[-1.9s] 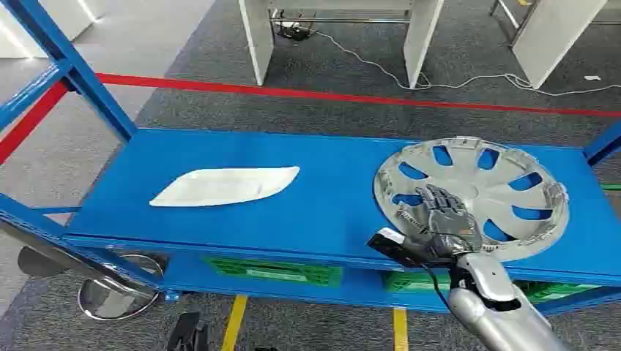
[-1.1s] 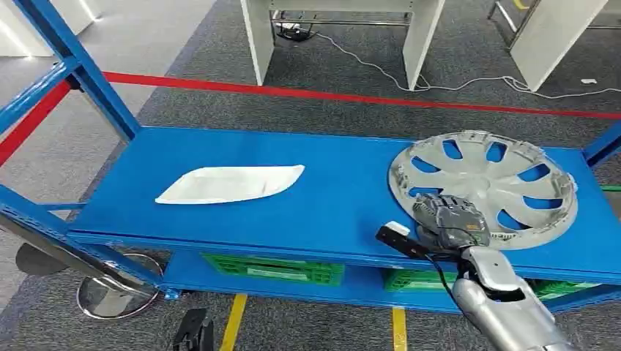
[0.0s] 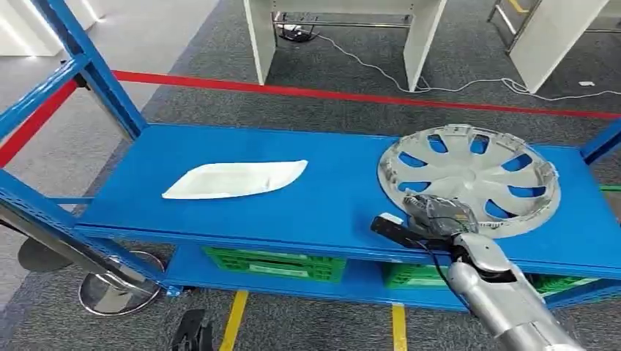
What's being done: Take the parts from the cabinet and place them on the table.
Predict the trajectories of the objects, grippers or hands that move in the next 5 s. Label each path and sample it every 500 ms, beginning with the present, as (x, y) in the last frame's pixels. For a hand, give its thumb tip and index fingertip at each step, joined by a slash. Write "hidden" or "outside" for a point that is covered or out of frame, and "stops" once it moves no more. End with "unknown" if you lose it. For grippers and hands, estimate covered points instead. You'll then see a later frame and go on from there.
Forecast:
silver wheel cover: (469, 179) (459, 165) (464, 154) (472, 142) (465, 128) (459, 118) (461, 117) (469, 124) (470, 130) (474, 123) (491, 128)
right robot hand: (408, 209)/(404, 194) (399, 208)/(393, 191) (399, 205)/(393, 187) (401, 200)/(396, 181) (392, 212)/(384, 191) (383, 224)/(374, 202) (382, 226)/(376, 203) (386, 226)/(380, 205) (391, 232)/(387, 209) (389, 235)/(387, 212) (400, 236)/(403, 214)

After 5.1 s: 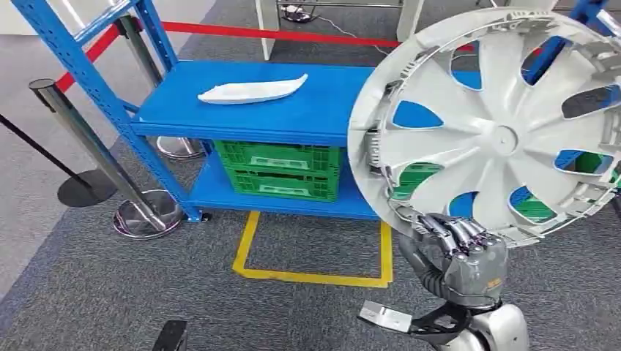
silver wheel cover: (495, 129) (497, 131) (495, 133) (492, 136) (488, 139) (476, 139) (458, 144) (463, 142) (493, 140) (509, 134) (502, 133)
right robot hand: (403, 237)/(407, 214) (402, 235)/(410, 215) (401, 234)/(409, 215) (401, 237)/(408, 218) (400, 240)/(408, 220) (392, 243)/(400, 221) (381, 254)/(387, 231) (382, 253)/(389, 231) (399, 256)/(406, 234) (403, 251)/(414, 230) (400, 249)/(413, 227)
human hand on the right: outside outside outside outside outside outside (52, 156)/(62, 160) (121, 145)/(128, 150) (192, 131)/(197, 135) (248, 125)/(252, 130) (313, 121)/(315, 127)

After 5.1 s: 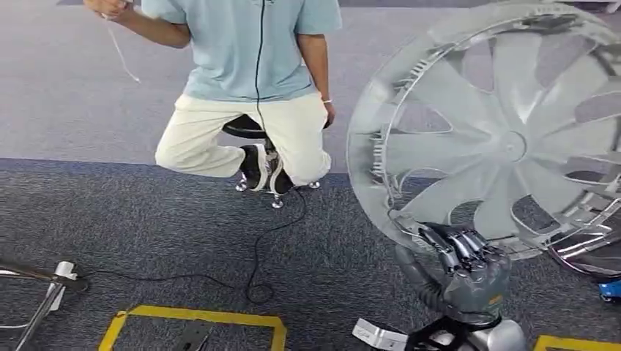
silver wheel cover: (501, 133) (506, 131) (495, 134) (484, 135) (478, 137) (469, 138) (467, 138) (464, 140) (461, 142) stops
right robot hand: (400, 248)/(412, 226) (401, 245)/(414, 224) (393, 246)/(407, 224) (386, 247)/(399, 225) (383, 248)/(396, 227) (380, 246)/(393, 226) stops
human hand on the left: (118, 1)/(105, 3) (212, 0)/(201, 2) (305, 0)/(294, 1) (396, 0)/(382, 2) (520, 2)/(503, 6) (588, 5)/(569, 13) outside outside outside outside outside

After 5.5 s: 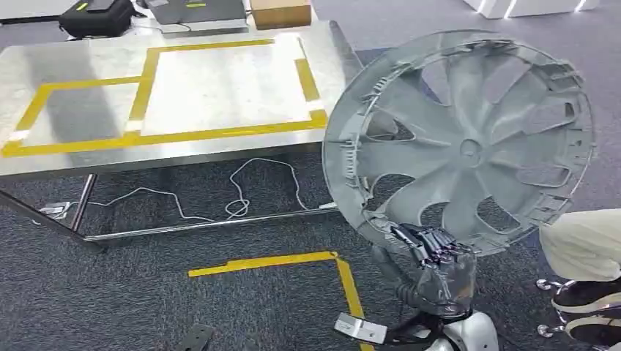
silver wheel cover: (458, 144) (427, 146) (418, 145) (433, 148) (438, 153) (430, 154) (432, 154) (437, 157) (441, 160) (445, 163) (443, 167)
right robot hand: (376, 248)/(390, 228) (353, 253)/(365, 233) (349, 252)/(358, 231) (360, 255)/(372, 235) (364, 254)/(377, 233) (360, 256)/(371, 235) (361, 254)/(373, 233) (365, 256)/(377, 235) (369, 258)/(382, 237) stops

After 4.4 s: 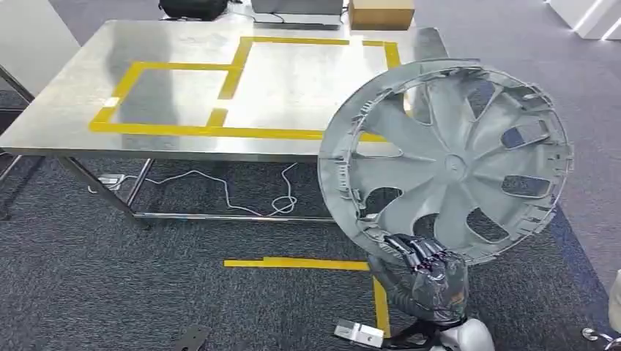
silver wheel cover: (445, 162) (444, 167) (441, 169) (435, 168) (429, 165) (430, 166) (402, 160) (323, 151) (277, 171) (263, 183) (261, 175)
right robot hand: (372, 259)/(385, 239) (372, 261)/(385, 240) (370, 262)/(384, 241) (367, 261)/(379, 240) (361, 255)/(372, 234) (371, 238)/(379, 215) (361, 220)/(362, 196) (306, 221)/(300, 198) (274, 231)/(257, 193) (265, 256)/(250, 197) (260, 267)/(250, 204)

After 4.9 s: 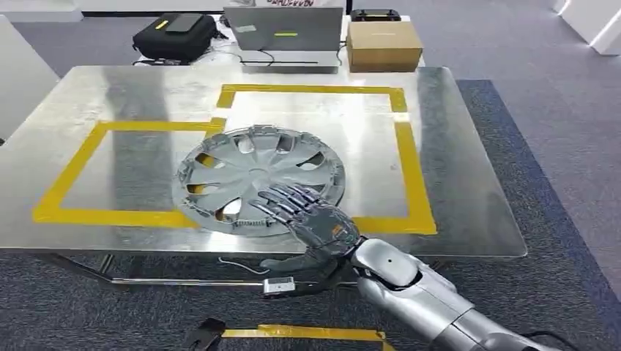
silver wheel cover: (258, 179) (271, 160) (271, 142) (283, 121) (275, 104) (280, 87) (282, 71) (312, 62) (376, 62) (447, 66) (523, 80)
right robot hand: (260, 264)/(249, 202) (260, 279)/(251, 213) (399, 301)/(408, 232) (475, 320)/(497, 284) outside outside outside outside outside outside outside

